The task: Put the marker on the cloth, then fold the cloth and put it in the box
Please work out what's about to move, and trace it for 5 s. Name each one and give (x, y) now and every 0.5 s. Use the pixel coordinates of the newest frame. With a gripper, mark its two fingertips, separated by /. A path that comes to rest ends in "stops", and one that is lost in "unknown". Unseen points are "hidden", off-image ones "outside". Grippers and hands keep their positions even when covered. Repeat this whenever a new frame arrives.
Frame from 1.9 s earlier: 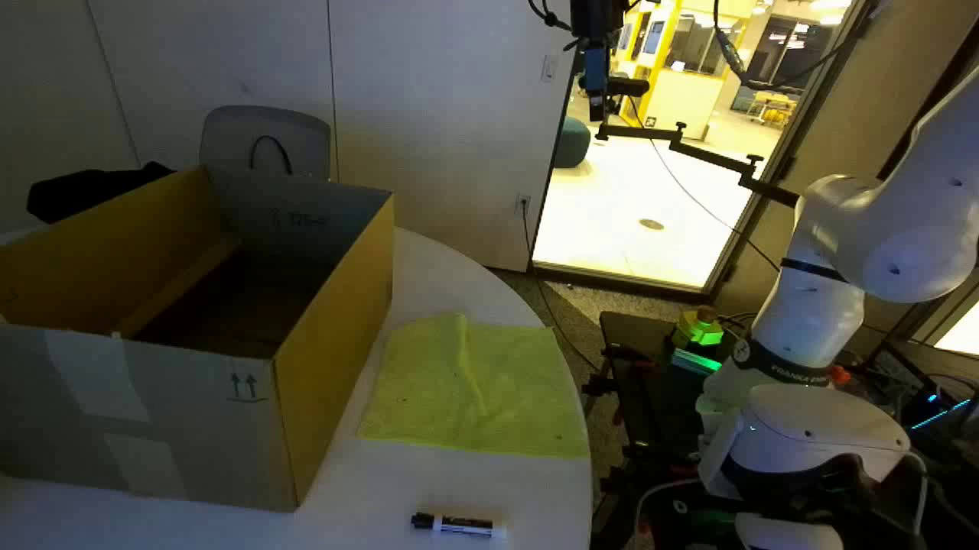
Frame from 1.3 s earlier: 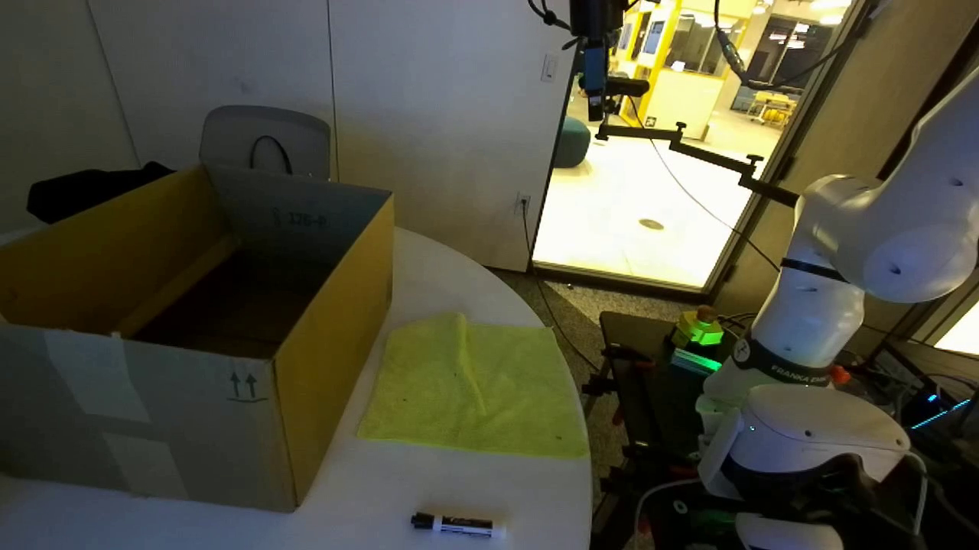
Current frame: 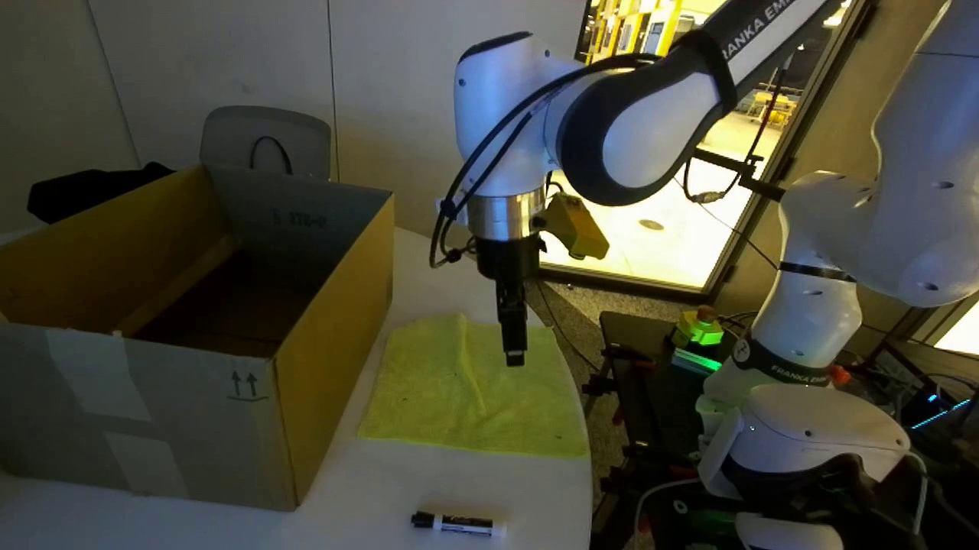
black and white marker: (457, 526) (457, 526) (457, 526) (457, 526) (457, 526) (460, 518) (471, 493) (480, 439) (488, 385) (492, 359) (490, 365)
gripper: (510, 319)/(514, 360) (501, 395)/(502, 449) (493, 463)/(494, 527) (466, 488)/outside (454, 493)/outside (447, 506)/(449, 531) (456, 490)/(458, 507) (458, 404)/(459, 417) (477, 351)/(475, 361) (487, 357)/(485, 366) (485, 355)/(482, 369)

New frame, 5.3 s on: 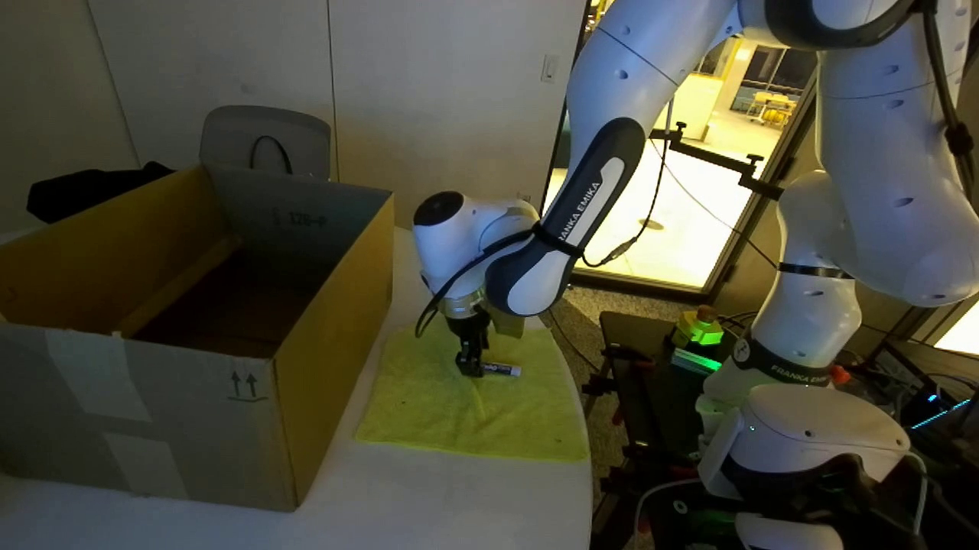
yellow cloth: (471, 391) (471, 391) (471, 391) (471, 391) (471, 391) (471, 390) (470, 389) (470, 388) (474, 381) (479, 372) (485, 364)
gripper: (483, 348)/(478, 373) (478, 340)/(471, 380) (491, 381)/(493, 426) (502, 406)/(514, 454) (503, 422)/(513, 469) (499, 428)/(505, 467) (499, 439)/(501, 452) (500, 419)/(500, 425) (502, 361)/(502, 366) (513, 338)/(512, 342) (526, 340)/(524, 345)

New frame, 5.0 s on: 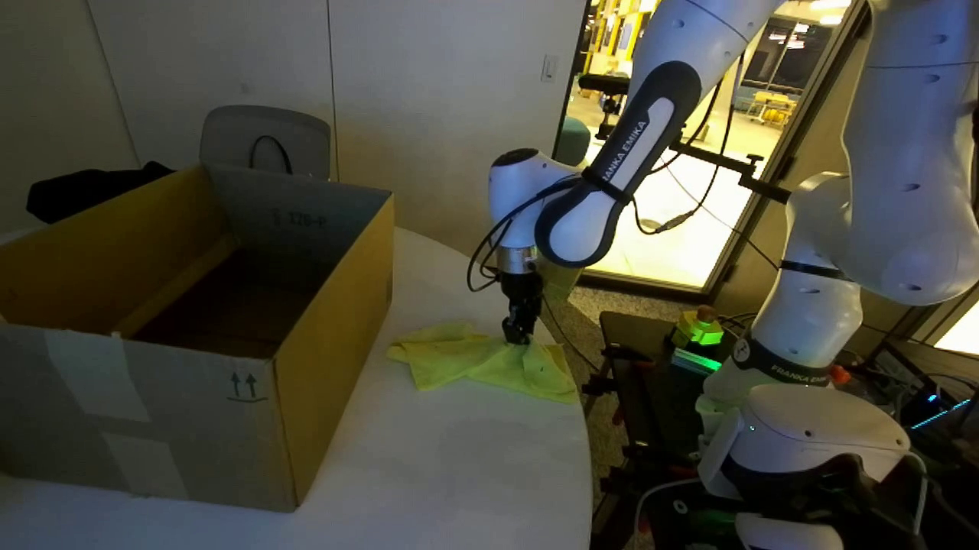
yellow cloth: (485, 364) (483, 364) (482, 364) (482, 364) (482, 364) (482, 364) (482, 364) (485, 360) (493, 332) (463, 263) (433, 195)
gripper: (526, 340)/(524, 345) (536, 334)/(525, 354) (538, 330)/(529, 359) (536, 356)/(533, 388) (513, 367)/(505, 400) (501, 359)/(489, 393) (498, 367)/(491, 389) (500, 369)/(499, 374) (506, 324)/(505, 328) (494, 231)/(493, 234) (443, 167)/(441, 170)

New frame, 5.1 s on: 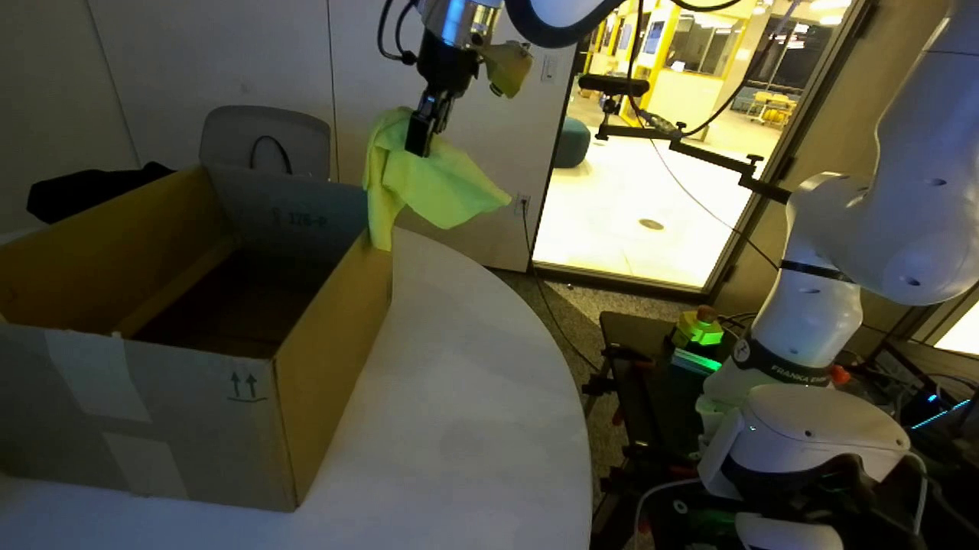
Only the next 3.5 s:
yellow cloth: (425, 177) (320, 181) (283, 276) (254, 351) stops
gripper: (421, 156)/(419, 159) (320, 155)/(316, 158) (265, 218)/(254, 225) (269, 229)/(233, 257) (330, 163)/(300, 194) (425, 120)/(408, 143) (503, 133)/(496, 151) (530, 158)/(525, 175)

